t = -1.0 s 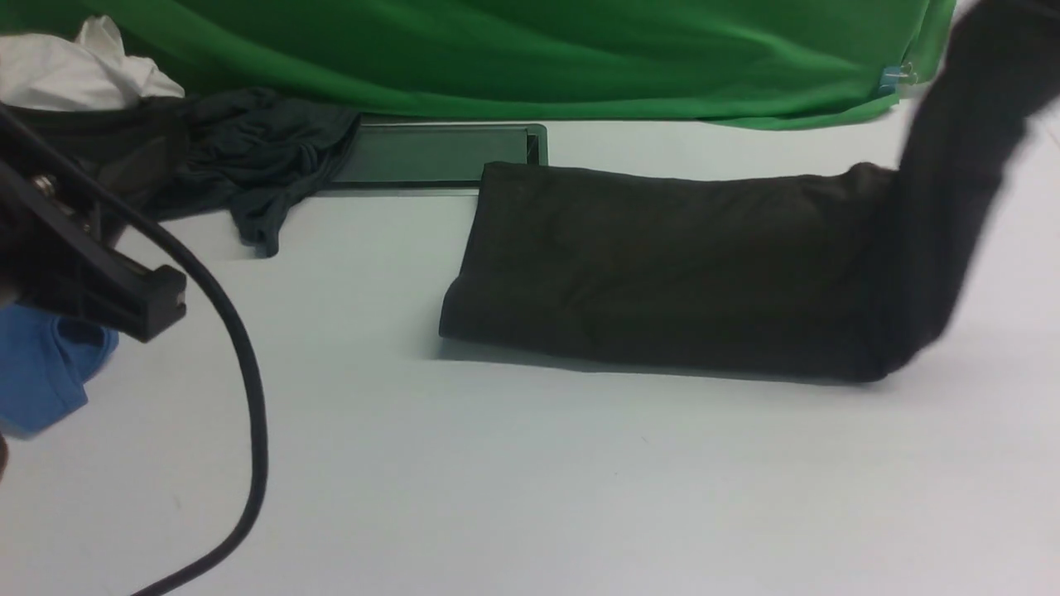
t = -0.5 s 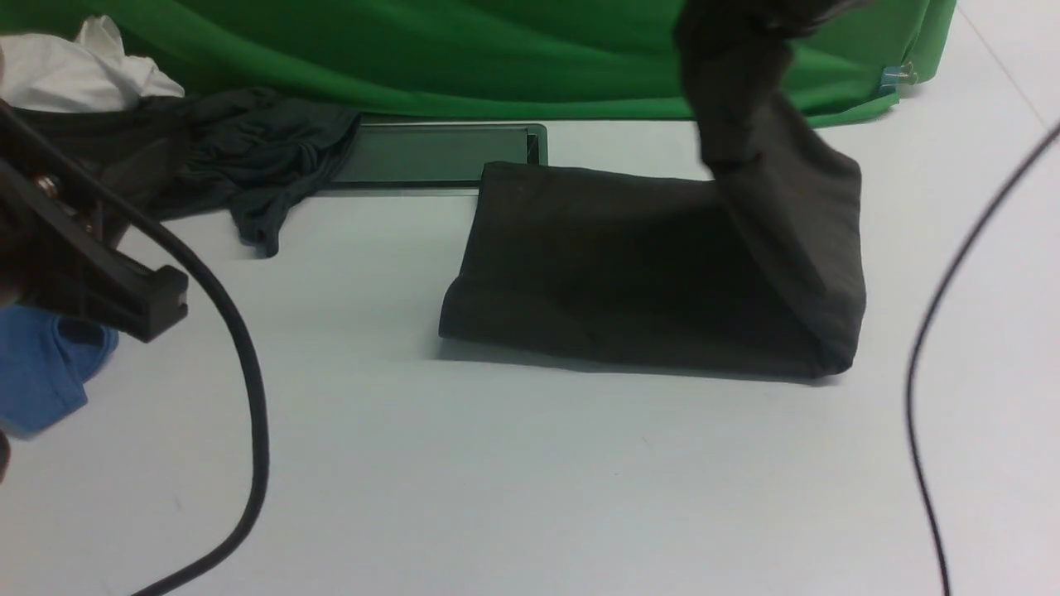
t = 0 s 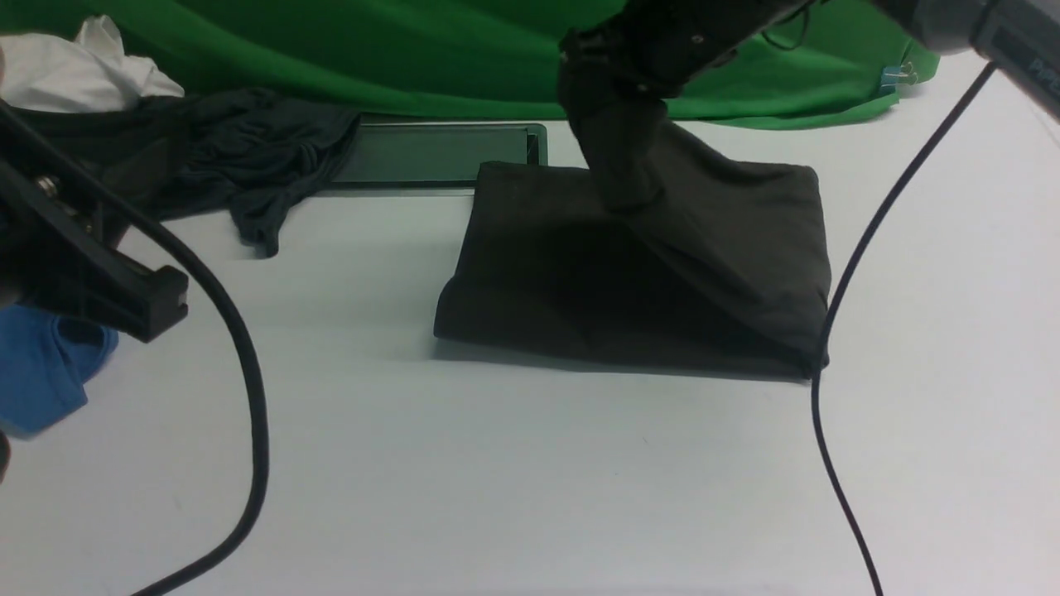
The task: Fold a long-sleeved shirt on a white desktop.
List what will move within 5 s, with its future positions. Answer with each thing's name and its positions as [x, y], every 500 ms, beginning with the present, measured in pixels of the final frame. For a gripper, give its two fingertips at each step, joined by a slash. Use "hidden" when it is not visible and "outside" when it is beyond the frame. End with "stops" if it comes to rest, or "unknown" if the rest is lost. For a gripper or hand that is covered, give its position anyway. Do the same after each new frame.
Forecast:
robot's left gripper: [162, 131]/[166, 133] [165, 133]/[169, 135] [215, 164]/[218, 166] [279, 166]/[281, 167] [529, 155]/[531, 156] [474, 260]/[475, 261] [431, 183]/[432, 184] [342, 92]/[345, 94] [191, 253]/[195, 255] [90, 355]/[94, 357] [123, 394]/[126, 396]
robot's right gripper: [574, 99]/[587, 99] [563, 73]/[602, 71] [590, 242]/[593, 241] [607, 231]/[609, 229] [789, 202]/[793, 202] [769, 191]/[810, 192] [756, 214]/[803, 218] [741, 218]/[784, 216] [785, 193]/[804, 190] [1024, 191]/[1045, 189] outside

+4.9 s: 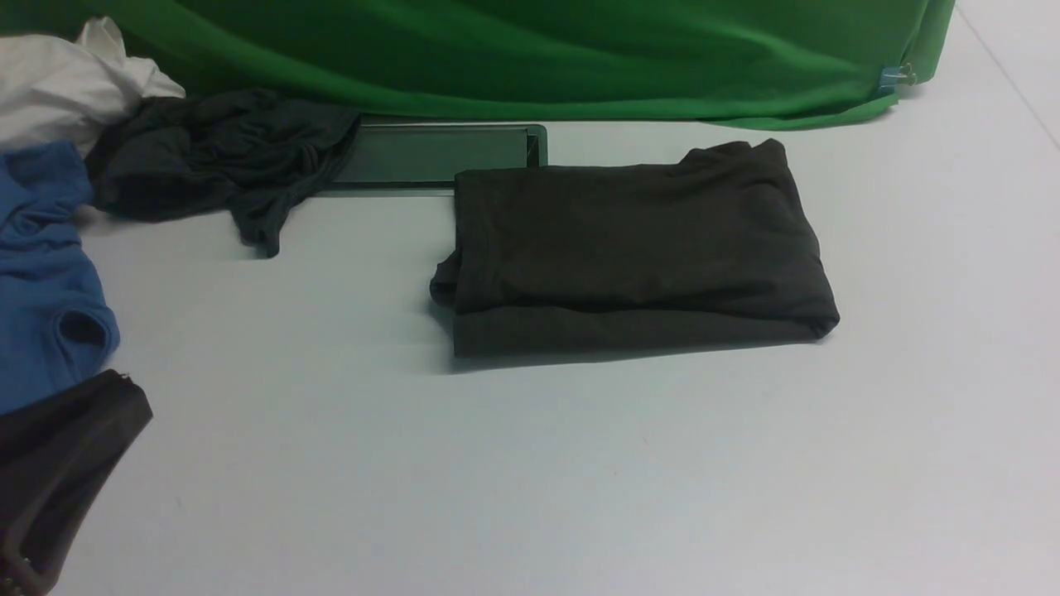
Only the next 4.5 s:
robot's left gripper: [123, 394]/[126, 396] [122, 394]/[126, 396] [123, 394]/[126, 396] [123, 395]/[126, 397] [123, 395]/[126, 397] [114, 383]/[118, 385] [7, 461]/[11, 462] [59, 504]/[62, 504] stops

